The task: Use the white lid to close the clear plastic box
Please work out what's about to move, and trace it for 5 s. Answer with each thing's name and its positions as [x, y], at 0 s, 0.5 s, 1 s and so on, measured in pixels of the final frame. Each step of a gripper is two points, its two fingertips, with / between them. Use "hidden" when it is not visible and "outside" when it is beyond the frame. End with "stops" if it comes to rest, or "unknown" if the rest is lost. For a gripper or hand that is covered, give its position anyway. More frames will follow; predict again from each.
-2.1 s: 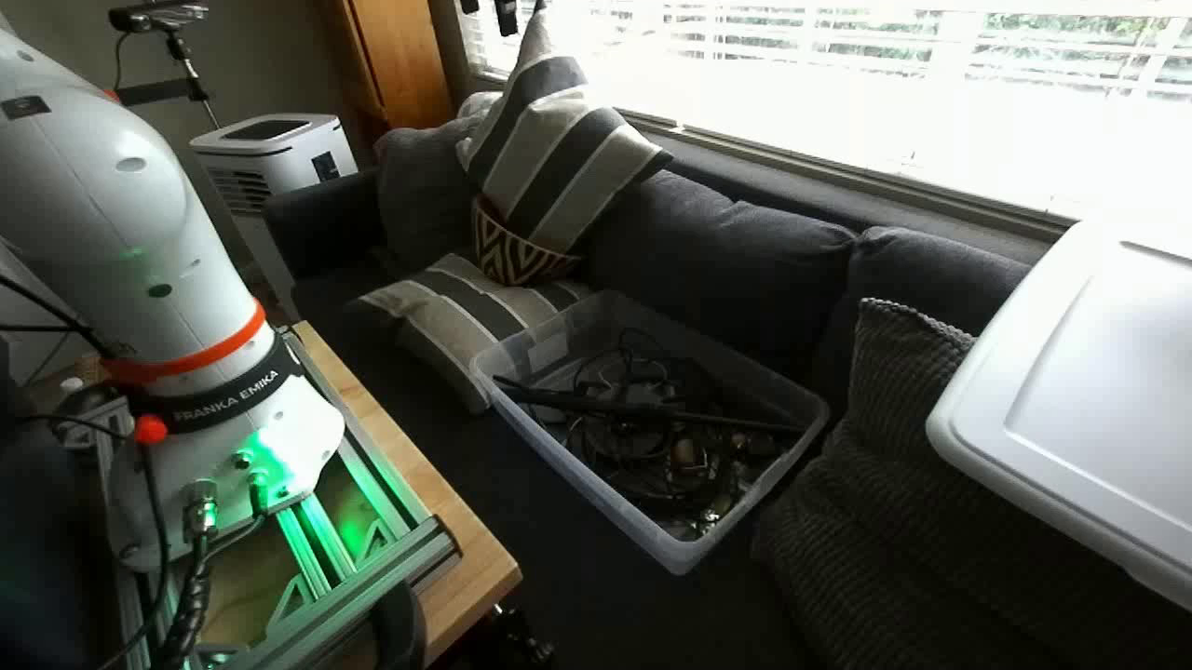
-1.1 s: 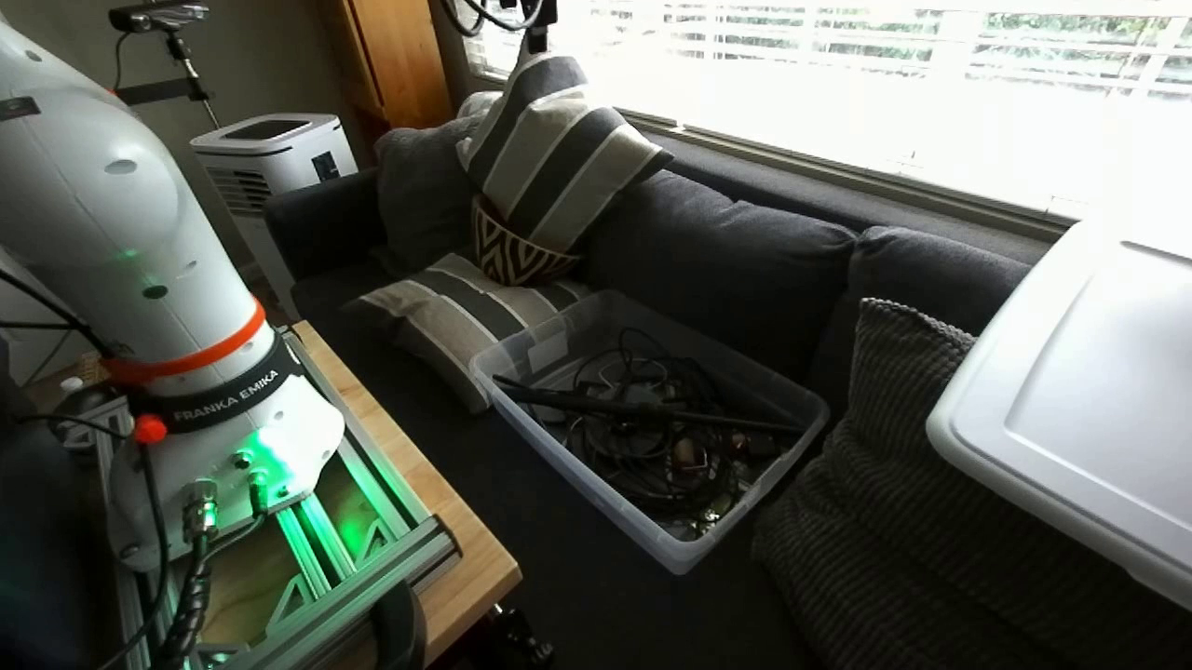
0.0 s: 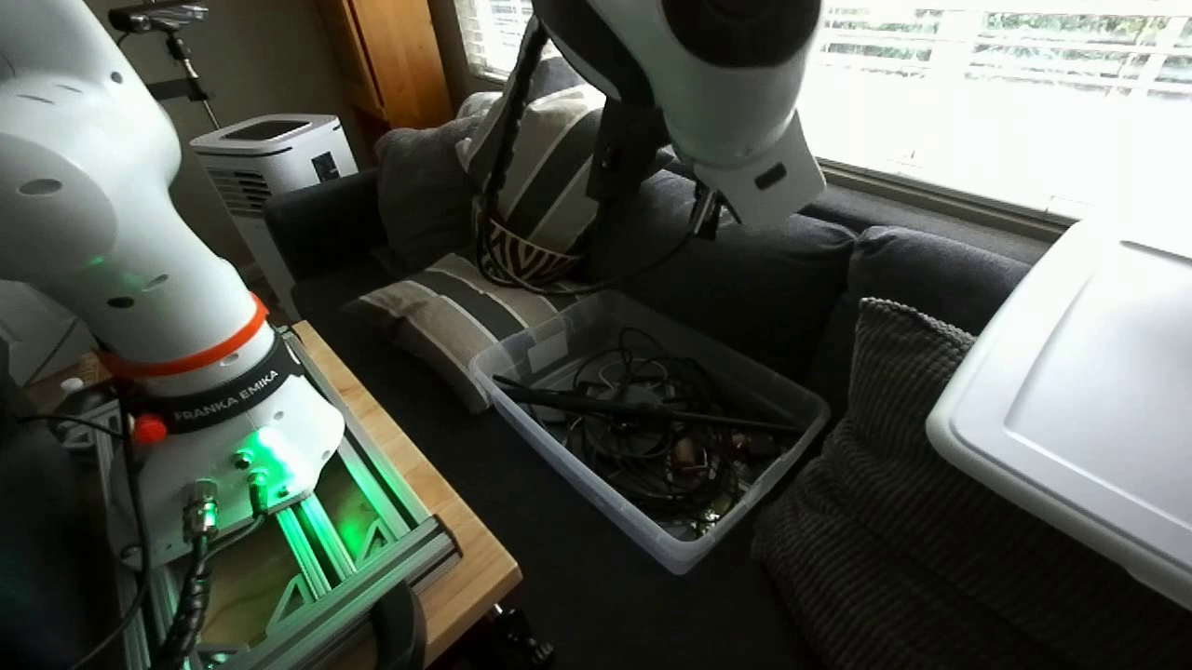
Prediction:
white plastic lid: [1170, 409] [1170, 409] [1170, 409] [1170, 409] [1170, 409] [1170, 409] [1170, 409] [1170, 409] [1170, 409] [1173, 395] [1179, 370]
gripper: [705, 216]/[723, 140] [740, 296]/[771, 220] [740, 286]/[770, 209] [788, 302]/[832, 229] [843, 391]/[898, 328] [897, 449]/[964, 391] [938, 472]/[1011, 416] [975, 465]/[1052, 417] [1002, 456]/[1081, 407] [1057, 435]/[1139, 382] [1085, 399]/[1116, 380]

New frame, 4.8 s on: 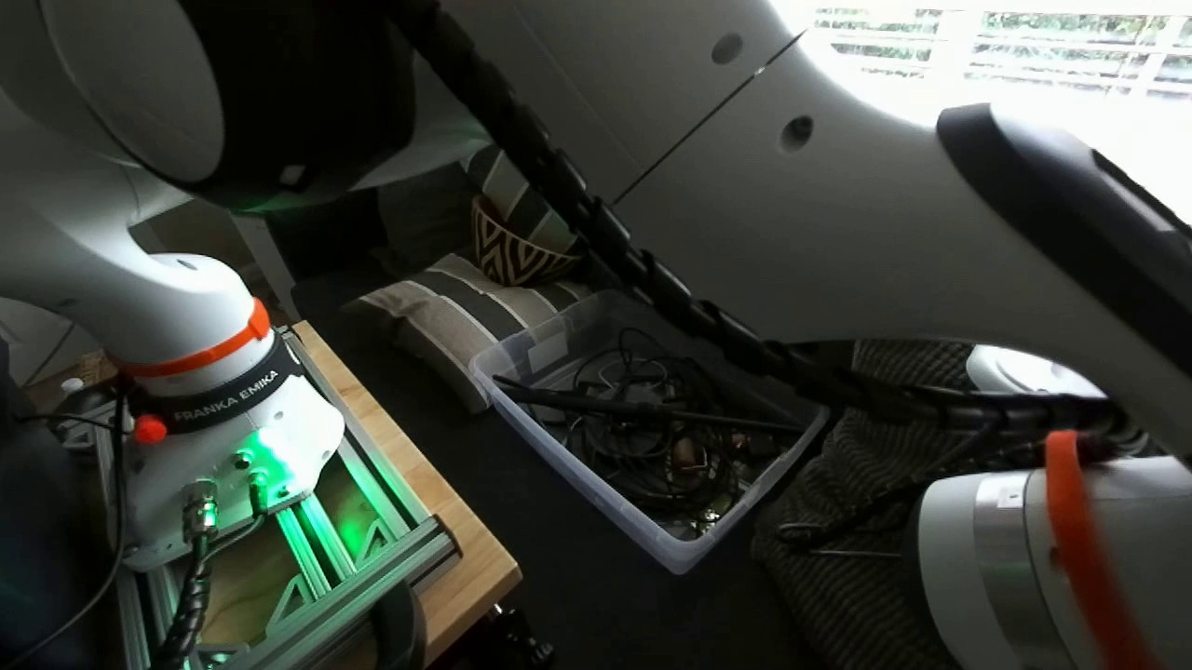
white plastic lid: [1177, 376] [1181, 364] [1181, 362] [1152, 361] [987, 324] [785, 274] [664, 261] [618, 257] [618, 257] [616, 275] [615, 305]
gripper: [1076, 412]/[1128, 378] [1092, 389]/[1099, 384] [1067, 339]/[1074, 334] [921, 322]/[926, 317] [819, 328]/[822, 323] [684, 297]/[684, 291] [574, 280]/[572, 274] [542, 275]/[540, 269] [541, 275]/[539, 268] [552, 295]/[550, 289] [576, 340]/[575, 334]

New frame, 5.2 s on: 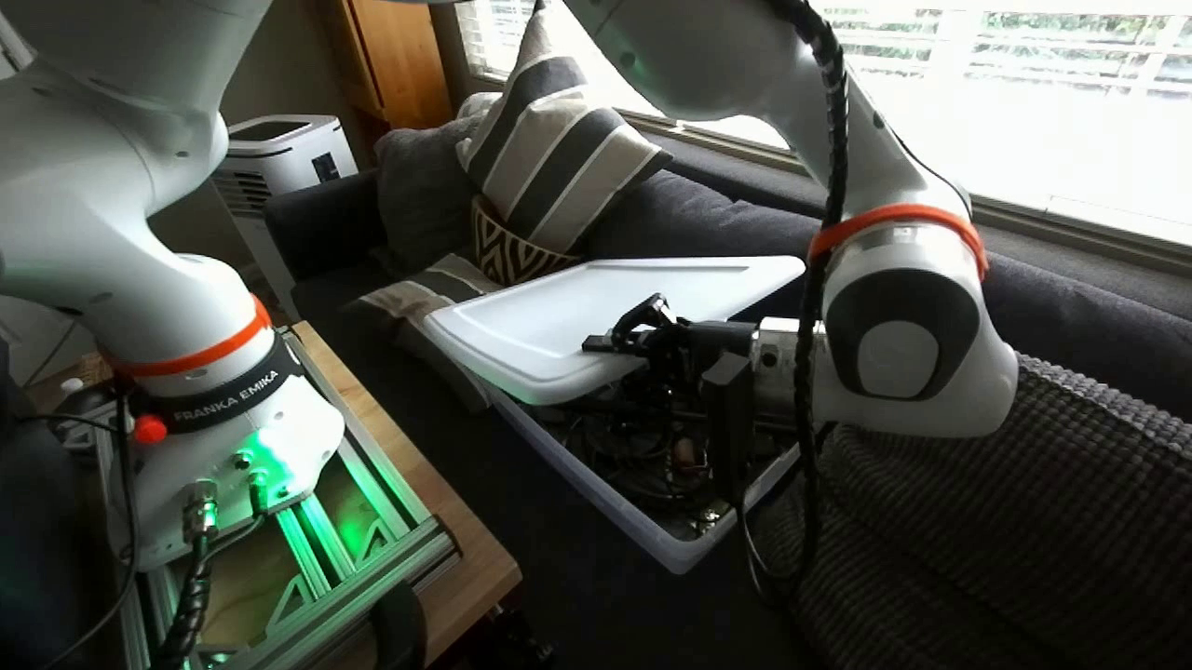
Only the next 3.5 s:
white plastic lid: [615, 316] [624, 340] [635, 353] [633, 356] [626, 362] [621, 377] [617, 392] [615, 400]
gripper: [584, 352]/[583, 348] [606, 395]/[604, 391] [641, 410]/[640, 406] [654, 409]/[651, 399] [700, 441]/[691, 389] [751, 484]/[743, 397] [691, 453]/[708, 376] [683, 512]/[705, 441]

